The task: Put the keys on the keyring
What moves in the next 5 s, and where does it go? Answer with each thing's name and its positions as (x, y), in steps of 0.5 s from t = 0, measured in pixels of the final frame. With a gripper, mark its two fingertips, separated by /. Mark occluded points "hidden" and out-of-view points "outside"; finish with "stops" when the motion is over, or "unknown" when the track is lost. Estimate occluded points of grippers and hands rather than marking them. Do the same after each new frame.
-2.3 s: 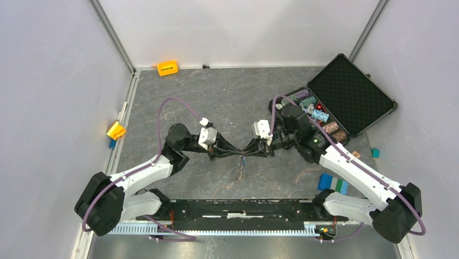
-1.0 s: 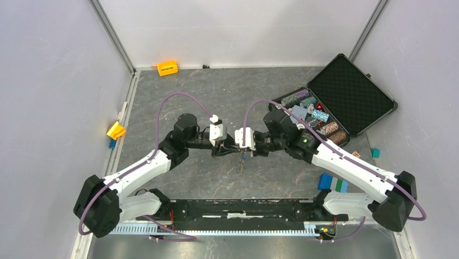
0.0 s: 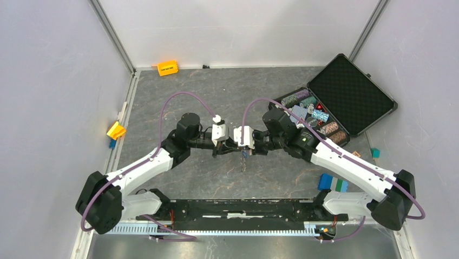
metal keyring plate with rings: (242, 154) (243, 155) (242, 158) (241, 161) (237, 162) (233, 163) (237, 162) stops
key with blue tag: (244, 153) (244, 154) (244, 155) (243, 157) (242, 160) (242, 163) (242, 160) stops
robot's right gripper: (243, 148)/(243, 148) (243, 148)/(243, 148) (243, 147)/(243, 147) (245, 155)/(245, 145) (244, 157)/(243, 153) (243, 155)/(243, 155) (243, 158)/(242, 150) (249, 152)/(248, 144) (246, 156)/(245, 150) stops

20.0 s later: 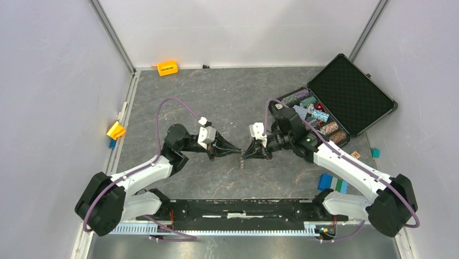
metal keyring plate with rings: (242, 160) (246, 158) (244, 158) (240, 157) hidden hidden hidden hidden (239, 135) stops
robot's left gripper: (242, 151)/(242, 151) (242, 151)/(242, 151) (242, 151)/(242, 151) (243, 151)/(243, 151) (243, 148)/(243, 151) (230, 129)/(233, 148) (196, 115)/(210, 130) (170, 114)/(189, 123) (169, 114)/(188, 123) (171, 113)/(190, 122) (174, 113)/(193, 122)
robot's right gripper: (243, 156)/(243, 156) (246, 153)/(246, 153) (246, 153)/(246, 153) (247, 151)/(247, 151) (246, 149)/(246, 149) (244, 139)/(244, 139) (226, 124)/(226, 124) (249, 128)/(249, 128) (261, 146)/(261, 146) (264, 149)/(263, 148) (266, 152)/(265, 147)

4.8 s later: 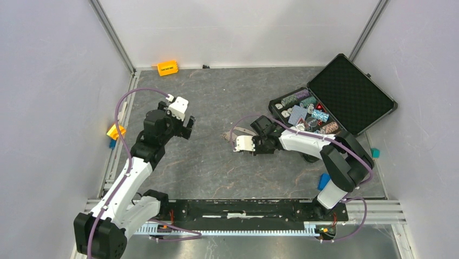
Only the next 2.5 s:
robot's left gripper: (173, 113)/(192, 122) (174, 113)/(193, 122) (174, 107)/(193, 116) (168, 101)/(189, 106) (166, 104)/(187, 110) (165, 106)/(187, 113)
robot's right gripper: (264, 150)/(264, 147) (269, 158)/(269, 147) (276, 149)/(282, 130) (289, 129)/(307, 115) (295, 124)/(317, 114) (296, 125)/(318, 115)

